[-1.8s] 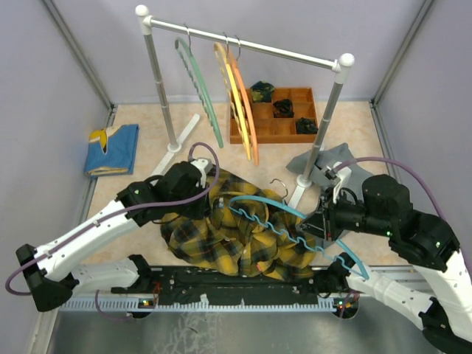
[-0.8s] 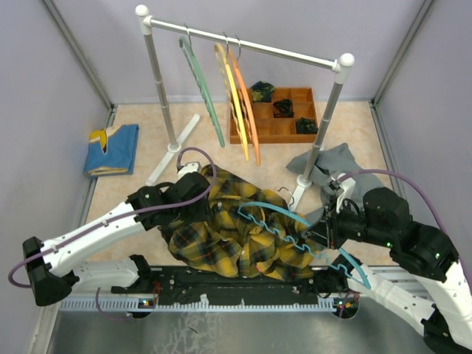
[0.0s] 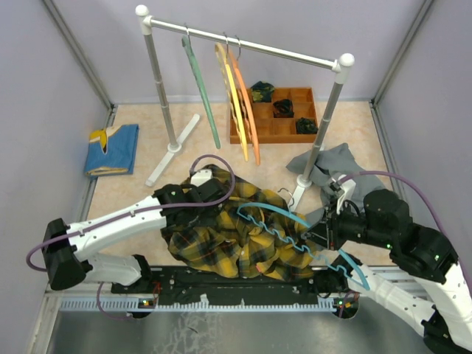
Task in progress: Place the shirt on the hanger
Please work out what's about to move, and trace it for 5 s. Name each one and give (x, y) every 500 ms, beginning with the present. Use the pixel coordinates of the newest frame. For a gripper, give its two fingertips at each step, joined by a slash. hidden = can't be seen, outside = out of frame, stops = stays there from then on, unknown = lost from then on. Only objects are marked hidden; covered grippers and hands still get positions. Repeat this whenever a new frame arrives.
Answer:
yellow plaid shirt: (239, 230) (239, 230) (239, 230) (238, 228) (237, 226) (236, 225) stops
blue hanger: (301, 238) (300, 239) (300, 240) (292, 235) (280, 228) (269, 225) (259, 226) (247, 226) (243, 224) (242, 220) (240, 215)
robot's left gripper: (204, 221)/(211, 221) (208, 218)/(213, 218) (204, 222)/(209, 222) (216, 205)/(216, 205) (217, 198)/(217, 198) (215, 201)/(215, 201) (216, 200)/(216, 200) (218, 198)/(218, 198) (218, 196)/(218, 196) (222, 200)/(222, 200) (224, 198)/(226, 200)
robot's right gripper: (303, 233)/(304, 232) (302, 234)/(303, 233) (302, 235)/(303, 233) (298, 233)/(299, 231) (286, 225)/(287, 224) (270, 226)/(270, 225) (260, 226)/(261, 225) (244, 227)/(245, 226) (242, 222)/(243, 221) (238, 218)/(239, 217) (232, 212)/(233, 211)

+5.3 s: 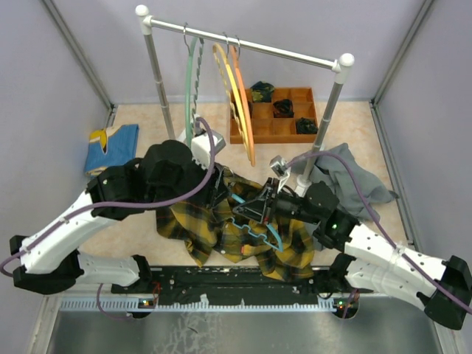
blue hanger: (239, 212) (241, 212) (243, 225) (244, 230) (244, 233) (244, 237) (245, 237) (246, 235) stops
robot's left gripper: (220, 184)/(231, 193) (176, 152)/(198, 176) (198, 177)/(209, 206) (212, 208)/(215, 232) (221, 219)/(222, 236) (226, 226)/(227, 235) (225, 233)/(225, 236) (217, 232)/(217, 235) (219, 234)/(219, 237) stops
robot's right gripper: (233, 208)/(233, 206) (240, 211)/(241, 210) (248, 231)/(248, 228) (254, 239)/(254, 237) (254, 241)/(254, 239) (249, 239)/(249, 237) (255, 226)/(256, 216) (287, 209)/(294, 203) (273, 226)/(278, 224) (266, 234)/(270, 233) (265, 236)/(267, 236)

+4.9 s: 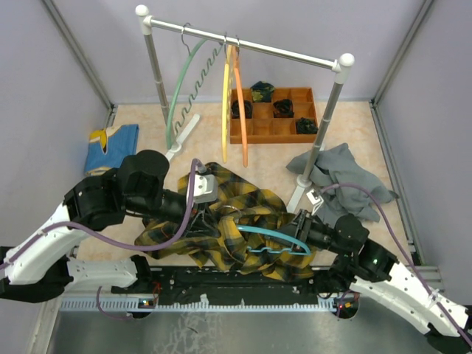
blue hanger: (249, 236) (247, 231) (246, 226) (252, 218) (257, 214) (262, 210) (260, 214) (258, 218) (257, 221) (257, 223) (255, 225)
robot's left gripper: (221, 231)/(221, 235) (221, 229)/(221, 232) (217, 221)/(217, 225) (216, 214)/(217, 217) (222, 211)/(222, 214) (224, 212)/(225, 216) (226, 216)/(227, 219) (219, 220)/(220, 224) (215, 225)/(215, 228) (216, 227)/(216, 230) (218, 228)/(218, 231)
robot's right gripper: (265, 235)/(267, 235) (268, 231)/(268, 231) (289, 223)/(289, 223) (310, 222)/(311, 222) (329, 210)/(330, 210) (328, 211)/(329, 210) (322, 216)/(322, 216) (322, 213)/(323, 213) (320, 214)/(320, 214) (318, 219)/(318, 219) (316, 222)/(316, 222)

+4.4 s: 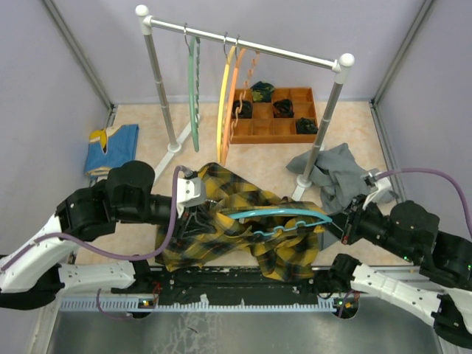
yellow plaid shirt: (238, 225) (237, 225) (236, 226) (236, 226) (236, 226) (238, 227) (241, 228) (250, 229) (264, 231) stops
blue hanger: (257, 223) (256, 225) (255, 228) (254, 229) (256, 229) (259, 228) (264, 227) (281, 237) (308, 255) (303, 245) (282, 217)
robot's left gripper: (216, 226)/(216, 229) (218, 228)/(218, 231) (221, 227)/(221, 233) (223, 227)/(223, 234) (225, 231)/(225, 234) (224, 230)/(224, 233) (225, 226)/(225, 229) (212, 232)/(212, 232) (221, 225)/(225, 245) (243, 226)/(245, 249) (243, 213)/(247, 239)
robot's right gripper: (319, 218)/(319, 218) (316, 222)/(316, 222) (314, 221)/(314, 221) (314, 222)/(314, 222) (314, 220)/(314, 220) (321, 217)/(322, 216) (332, 217)/(333, 216) (363, 210)/(363, 210) (352, 207)/(352, 207) (344, 200)/(344, 200) (309, 166)/(310, 166)

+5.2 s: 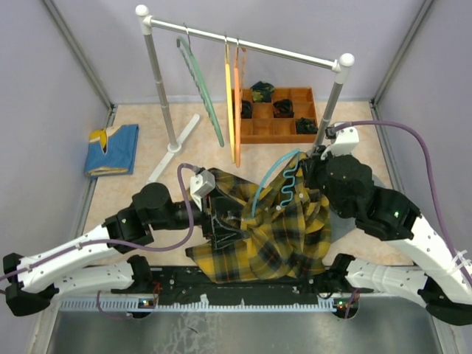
yellow plaid shirt: (267, 226) (266, 225) (265, 225) (265, 225) (265, 225) (265, 225) (265, 225) (265, 225) (265, 224) (262, 222) (258, 220)
blue hanger: (273, 199) (275, 198) (275, 198) (275, 198) (276, 198) (277, 198) (278, 197) (278, 196) (277, 195) (269, 190) (255, 186)
robot's left gripper: (243, 208)/(249, 234) (236, 204)/(247, 222) (223, 216)/(232, 224) (236, 208)/(244, 210) (236, 232)/(251, 227) (234, 208)/(244, 204) (238, 204)/(247, 200) (239, 198)/(247, 194) (244, 194)/(249, 190) (241, 172)/(241, 172) (228, 148)/(228, 148)
robot's right gripper: (303, 160)/(304, 160) (305, 163)/(306, 163) (308, 162)/(308, 162) (305, 162)/(306, 162) (308, 163)/(308, 163) (309, 164)/(310, 164) (310, 165)/(310, 165) (310, 165)/(311, 165) (311, 167)/(312, 167) (308, 170)/(308, 170) (295, 178)/(296, 178)

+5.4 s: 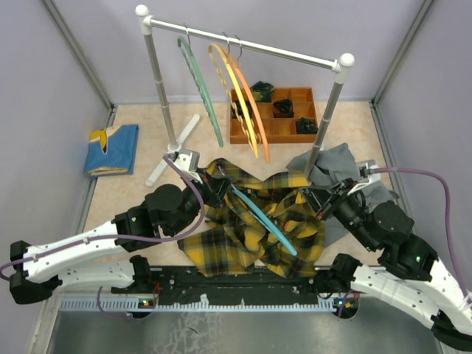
yellow plaid shirt: (255, 221) (254, 223) (254, 221) (254, 222) (254, 222) (254, 223) (253, 221) (247, 213) (239, 210) (232, 208) (227, 192)
blue hanger: (251, 210) (255, 215) (270, 209) (279, 212) (285, 218) (286, 220) (279, 219) (265, 197) (258, 189) (255, 190) (252, 181)
robot's left gripper: (231, 176)/(231, 176) (240, 180)/(240, 180) (249, 177)/(249, 177) (263, 180)/(263, 180) (264, 186)/(265, 186) (235, 209)/(248, 211) (235, 214)/(238, 214) (227, 170)/(227, 170) (231, 162)/(231, 162) (248, 185)/(248, 185) (249, 179)/(260, 194)
robot's right gripper: (301, 186)/(301, 186) (309, 197)/(317, 195) (316, 192)/(329, 183) (277, 208)/(288, 193) (283, 208)/(284, 207) (283, 212)/(285, 211) (277, 214)/(278, 212) (263, 195)/(264, 193) (257, 177)/(258, 175) (249, 184)/(250, 182) (251, 174)/(252, 172)

